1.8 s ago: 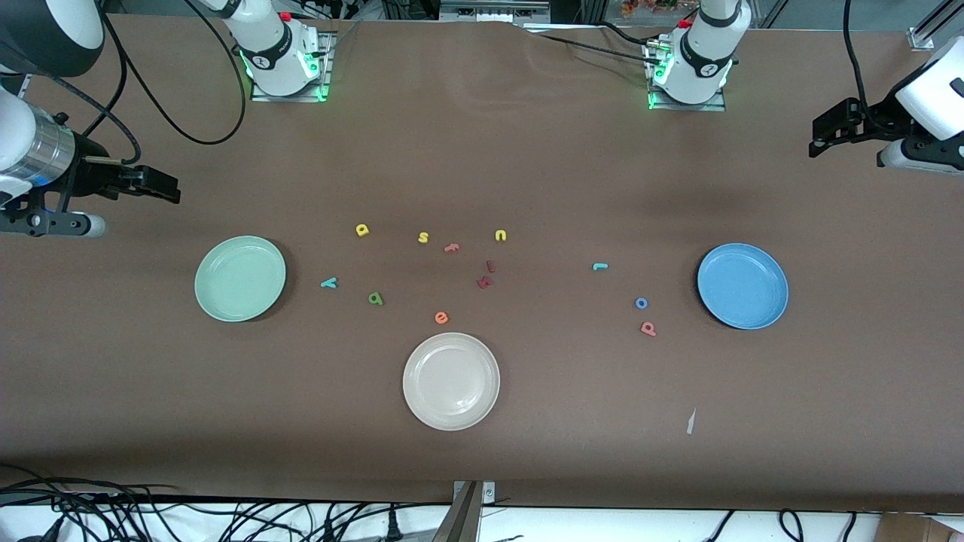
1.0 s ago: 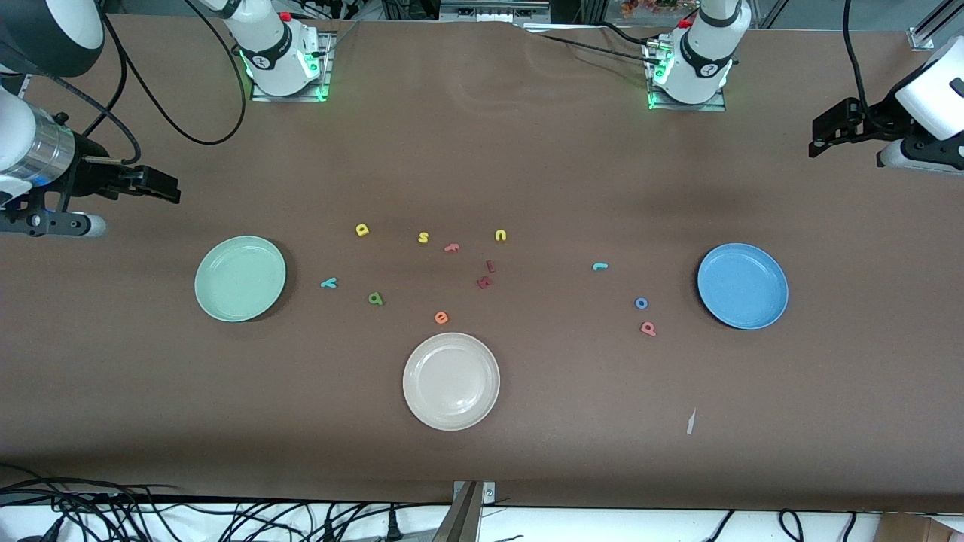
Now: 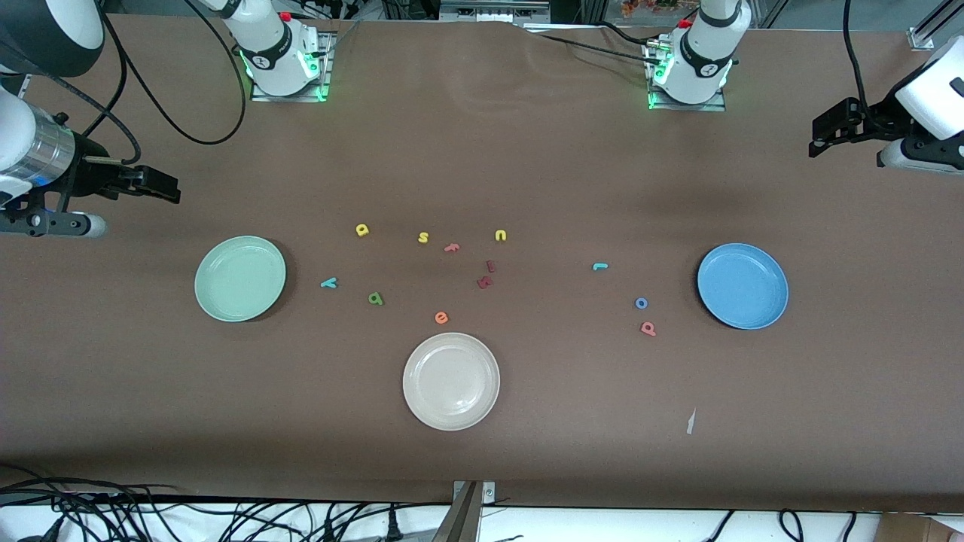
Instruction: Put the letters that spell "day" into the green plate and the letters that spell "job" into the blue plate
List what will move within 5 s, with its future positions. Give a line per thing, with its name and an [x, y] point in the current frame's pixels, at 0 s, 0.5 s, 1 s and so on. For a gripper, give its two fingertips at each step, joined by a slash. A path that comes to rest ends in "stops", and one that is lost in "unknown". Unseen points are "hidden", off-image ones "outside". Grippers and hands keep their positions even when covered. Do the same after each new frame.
robot's left gripper: [813, 151]/[874, 160] [813, 151]/[874, 160] [813, 151]/[874, 160] [812, 151]/[874, 160] [809, 151]/[871, 160] [786, 178]/[842, 187] [744, 216]/[794, 227] [697, 258]/[743, 270] [646, 295]/[688, 304] [630, 307]/[668, 314] [617, 289]/[653, 297]
robot's right gripper: [120, 195]/[176, 198] [120, 195]/[176, 198] [122, 197]/[178, 200] [128, 202]/[182, 205] [169, 224]/[220, 226] [248, 224]/[296, 226] [309, 213]/[351, 214] [327, 220]/[366, 220] [339, 230]/[376, 230] [348, 230]/[378, 229] [355, 231]/[373, 230]

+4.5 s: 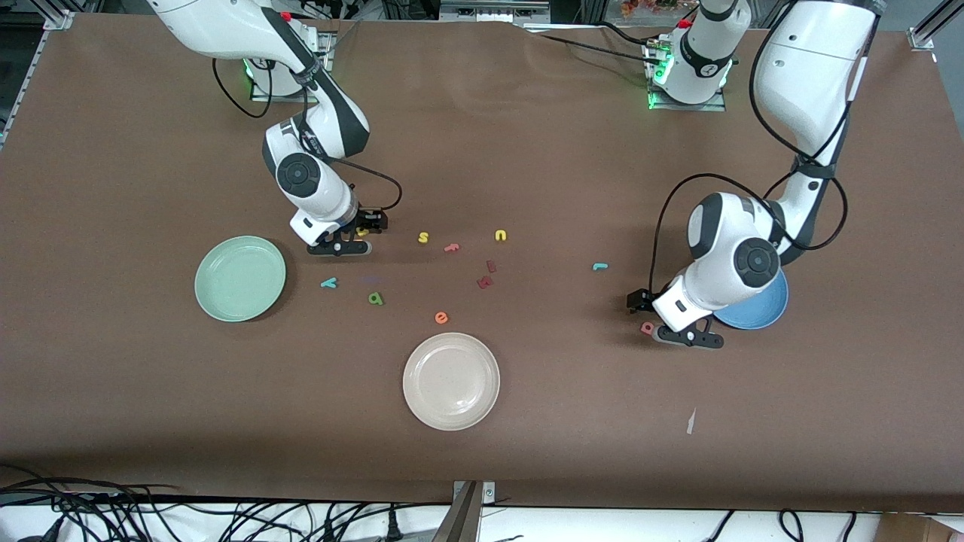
yellow letter d: [361, 230] [361, 230] [361, 230] [351, 232] [305, 238] [272, 249] [258, 266] [247, 279] hidden hidden hidden
robot's left gripper: [631, 307]/[670, 314] [617, 289]/[654, 297] [617, 289]/[654, 297] [622, 293]/[652, 299] [626, 295]/[651, 301] [634, 298]/[645, 300] [687, 302]/[699, 305] [731, 275]/[743, 278] [710, 269]/[742, 280] [635, 263]/[667, 273] [592, 250]/[624, 264]
robot's right gripper: [347, 230]/[379, 229] [354, 231]/[373, 230] [356, 231]/[372, 230] [358, 232]/[370, 231] [320, 235]/[333, 235] [248, 249]/[261, 247] [228, 270]/[247, 269] [235, 269]/[276, 267] [282, 275]/[323, 269] [319, 283]/[359, 276] [337, 293]/[376, 284]

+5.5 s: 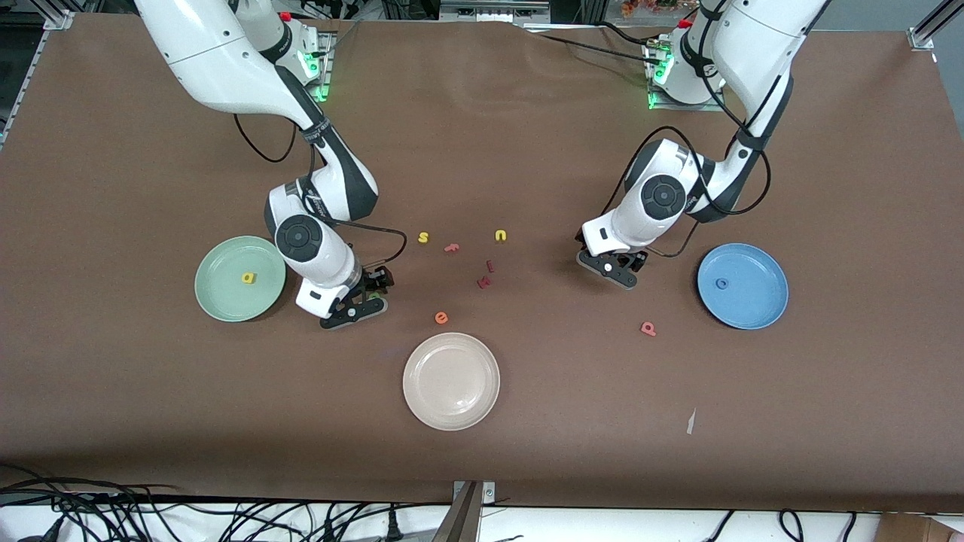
green letter a: [375, 298] [375, 298] [375, 298] [373, 299] [369, 299] [325, 295] [273, 289] hidden hidden hidden hidden
robot's left gripper: [584, 246]/[617, 264] [580, 247]/[610, 266] [588, 257]/[597, 263] [600, 267]/[604, 269] [708, 284]/[713, 286] [744, 275]/[758, 281] [702, 275]/[729, 286] [646, 297]/[674, 306] [644, 321]/[672, 329] [628, 317]/[654, 325] [634, 320]/[661, 327]
robot's right gripper: [349, 302]/[384, 290] [358, 305]/[382, 295] [364, 305]/[382, 298] [369, 304]/[379, 300] [363, 306]/[374, 301] [293, 305]/[305, 301] [250, 289]/[264, 285] [242, 287]/[281, 278] [271, 287]/[310, 274] [292, 296]/[326, 272] [299, 300]/[325, 270]

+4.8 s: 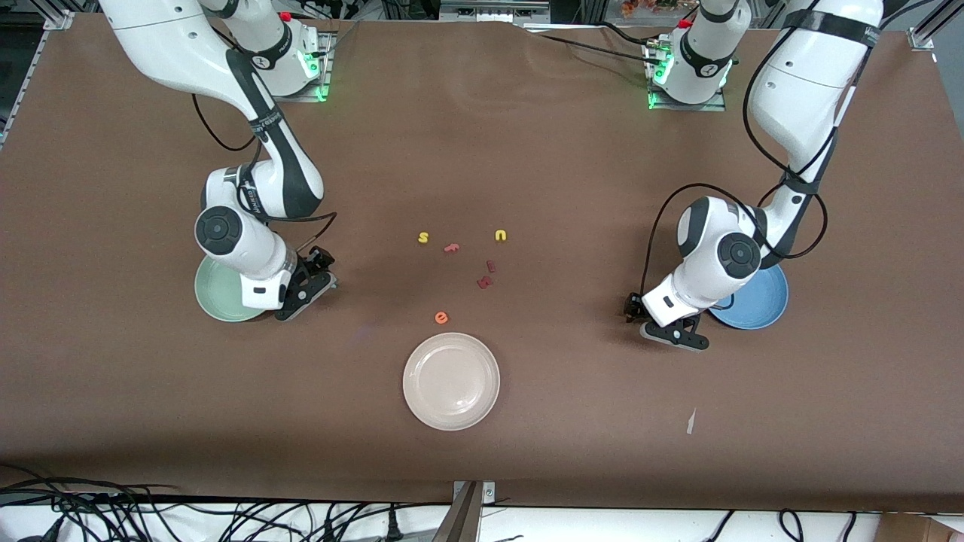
teal letter y: [328, 282] [328, 282] hidden hidden hidden hidden hidden hidden [259, 279] stops
red letter b: hidden [648, 328] hidden hidden hidden [707, 295] [749, 265] stops
robot's left gripper: [628, 317]/[655, 325] [635, 320]/[662, 328] [637, 322]/[656, 327] [639, 324]/[650, 327] [650, 325]/[661, 328] [702, 287]/[713, 290] [747, 262]/[761, 265] [739, 259]/[779, 267] [750, 264]/[795, 272] [797, 210]/[855, 220] [809, 163]/[877, 175]
robot's right gripper: [296, 299]/[327, 273] [301, 302]/[324, 269] [307, 299]/[326, 265] [322, 298]/[335, 269] [325, 293]/[332, 278] [326, 292]/[330, 282] [310, 290]/[314, 280] [247, 282]/[253, 273] [234, 285]/[258, 259] [213, 276]/[249, 250] [204, 264]/[248, 248]

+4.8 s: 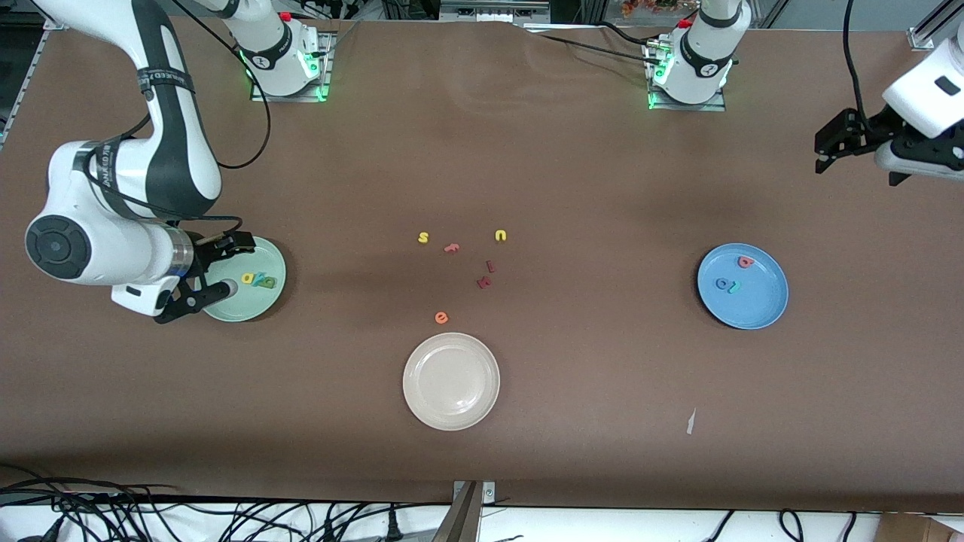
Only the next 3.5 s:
robot's left gripper: [819, 169]/[886, 181] [790, 170]/[856, 180] [800, 182]/[867, 193] stops
robot's right gripper: [207, 267]/[250, 248] [210, 258]/[257, 248] [193, 236]/[244, 232] [150, 213]/[202, 212] [119, 225]/[174, 225] [116, 231]/[174, 231] [121, 230]/[179, 230] [123, 225]/[181, 224]

